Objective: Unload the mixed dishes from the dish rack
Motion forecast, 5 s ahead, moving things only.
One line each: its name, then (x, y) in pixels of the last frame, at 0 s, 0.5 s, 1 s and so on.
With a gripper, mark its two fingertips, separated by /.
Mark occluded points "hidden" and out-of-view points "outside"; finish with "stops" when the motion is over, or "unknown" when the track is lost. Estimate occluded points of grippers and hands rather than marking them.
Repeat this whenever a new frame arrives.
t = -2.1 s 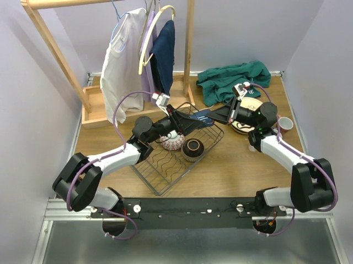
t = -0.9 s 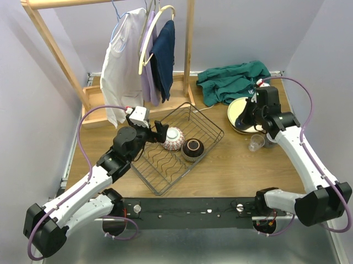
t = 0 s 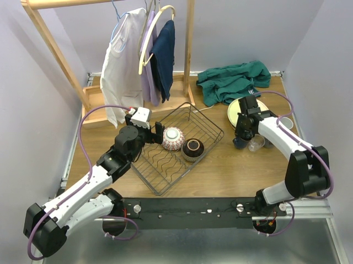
dark bowl with beige interior: (192, 150) (192, 150) (192, 150) (192, 150) (192, 150) (193, 150) (199, 143) (203, 139) stops
robot's left gripper: (145, 120)/(163, 126) (145, 121)/(164, 127) (146, 121)/(164, 127) (140, 127)/(159, 132) (129, 133)/(149, 136) stops
robot's right gripper: (239, 135)/(239, 135) (238, 134)/(246, 136) (229, 115)/(247, 120) (197, 129)/(215, 126) (177, 137)/(194, 130) (186, 148)/(202, 138) (194, 141)/(210, 131) (186, 143)/(201, 132) (191, 146)/(203, 133) (196, 146)/(205, 133) (196, 146)/(205, 134)

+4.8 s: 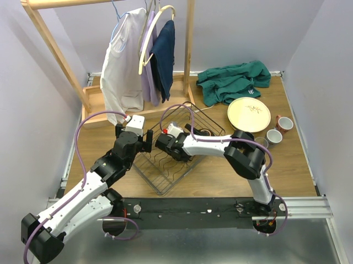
dark bowl with beige interior: (203, 139) (201, 138) (201, 136) (201, 134) (197, 130) (187, 127) (177, 129) (176, 127) (173, 127) (170, 126) (174, 126)
robot's left gripper: (129, 132)/(149, 136) (129, 132)/(149, 136) (128, 131)/(148, 135) (130, 131)/(150, 135) (146, 131)/(163, 136) (159, 127)/(175, 131) (161, 127)/(174, 127) (167, 128)/(173, 127) (170, 126)/(170, 126) (159, 126)/(159, 126) (165, 124)/(165, 124)
robot's right gripper: (196, 146)/(205, 134) (193, 143)/(201, 133) (189, 144)/(199, 134) (187, 134)/(201, 128) (193, 125)/(207, 124) (184, 124)/(195, 124) (178, 125)/(187, 126) (177, 123)/(185, 124) (177, 124)/(184, 125) (183, 115)/(196, 115) (185, 118)/(201, 117)

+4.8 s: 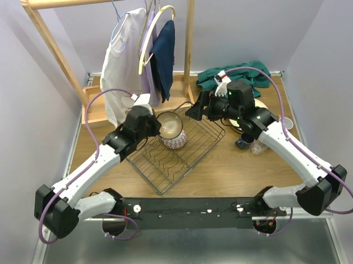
dark bowl with beige interior: (169, 125) (179, 126) (183, 128) (188, 127) (200, 128) (209, 132) (218, 143) (227, 155) (230, 158) stops
robot's left gripper: (160, 124)/(160, 124) (168, 122)/(168, 122) (172, 123)/(172, 123) (162, 120)/(177, 123) (163, 117)/(181, 121) (151, 115)/(169, 117) (141, 115)/(161, 118) (136, 122)/(155, 126) (132, 119)/(152, 124) stops
robot's right gripper: (186, 113)/(201, 112) (184, 123)/(199, 121) (190, 125)/(193, 124) (199, 128)/(199, 128) (204, 132)/(205, 132) (218, 136)/(218, 136) (231, 144)/(232, 144) (240, 166)/(241, 166) (239, 165)/(240, 166) (235, 156)/(247, 164) (229, 125)/(247, 130)

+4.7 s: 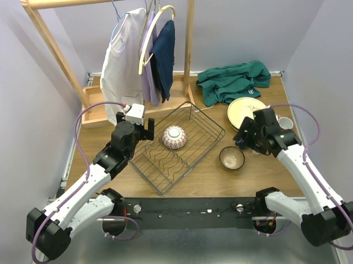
red-patterned bowl with blue interior: (174, 137) (174, 137) (174, 137) (175, 137) (179, 136) (187, 135) (195, 134) (197, 134) hidden (197, 134) (197, 134)
robot's left gripper: (132, 119)/(152, 123) (131, 119)/(151, 123) (123, 119)/(143, 120) (121, 119)/(141, 119) (120, 119)/(141, 119) (121, 119)/(142, 119) (122, 119)/(142, 120) (120, 119)/(140, 119) stops
robot's right gripper: (235, 139)/(252, 147) (212, 124)/(230, 126) (172, 126)/(189, 123) (164, 130)/(180, 126) (174, 129)/(191, 124) (189, 123)/(207, 119) (188, 126)/(205, 118) (184, 137)/(198, 125) (186, 139)/(197, 126) stops

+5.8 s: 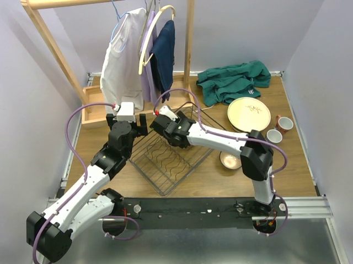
red-patterned bowl with blue interior: hidden hidden (193, 118) (186, 120) (182, 120) (181, 120) (175, 121) (179, 122) (190, 124) (190, 127) (205, 130)
robot's left gripper: (122, 118)/(142, 118) (133, 121)/(153, 124) (152, 123)/(169, 127) (162, 122)/(176, 123) (167, 121)/(176, 119) (176, 119)/(176, 119) (167, 118)/(167, 118) (169, 118)/(169, 118) (178, 119)/(178, 119) (179, 122)/(179, 122) (164, 111)/(183, 114)
robot's right gripper: (181, 135)/(192, 125) (183, 121)/(198, 116) (188, 117)/(200, 117) (187, 115)/(195, 118) (186, 115)/(191, 118) (187, 115)/(190, 119) (188, 114)/(195, 117) (196, 108)/(210, 109) (196, 117)/(207, 117) (201, 123)/(201, 123) (212, 125)/(212, 125)

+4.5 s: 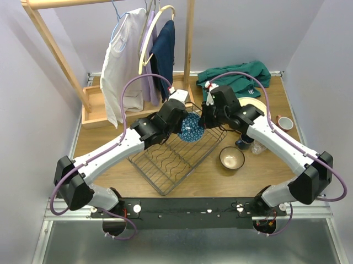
red-patterned bowl with blue interior: (190, 127) (205, 130) (219, 135) (226, 149) (230, 156) (233, 156) stops
robot's left gripper: (179, 122)/(179, 122) (164, 111)/(183, 114) (140, 108)/(160, 108) (141, 109)/(160, 109) (138, 110)/(158, 110) (137, 110)/(157, 110) (127, 110)/(147, 108) (100, 115)/(121, 110) (76, 128)/(100, 121) (66, 147)/(91, 140) (68, 156)/(91, 148)
robot's right gripper: (201, 123)/(201, 123) (212, 125)/(212, 125) (235, 139)/(235, 139) (244, 159)/(244, 159) (241, 160)/(241, 160) (237, 157)/(249, 163) (232, 126)/(250, 134) (260, 87)/(277, 98) (300, 98)/(322, 111) (299, 120)/(321, 132) (287, 140)/(307, 149)

